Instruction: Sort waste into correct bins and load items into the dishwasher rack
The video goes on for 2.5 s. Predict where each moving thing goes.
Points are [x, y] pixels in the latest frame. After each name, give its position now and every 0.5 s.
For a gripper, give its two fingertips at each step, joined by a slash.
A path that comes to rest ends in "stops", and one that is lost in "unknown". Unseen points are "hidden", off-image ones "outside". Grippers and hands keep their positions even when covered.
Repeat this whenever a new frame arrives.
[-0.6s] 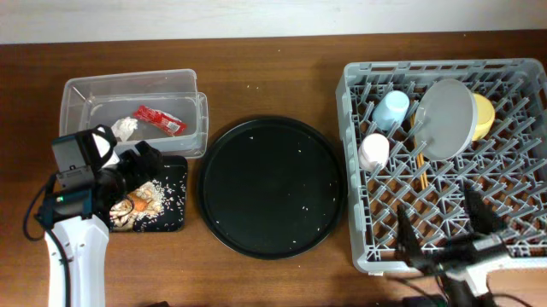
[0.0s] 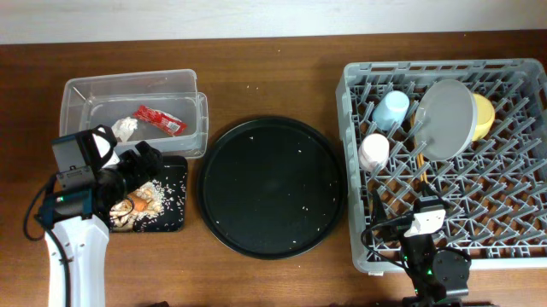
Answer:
robot's left gripper: [125, 179]/[159, 155] [125, 179]/[158, 155] [145, 224]/[183, 206] [152, 204]/[191, 197] [150, 191]/[198, 198] [150, 191]/[198, 198]

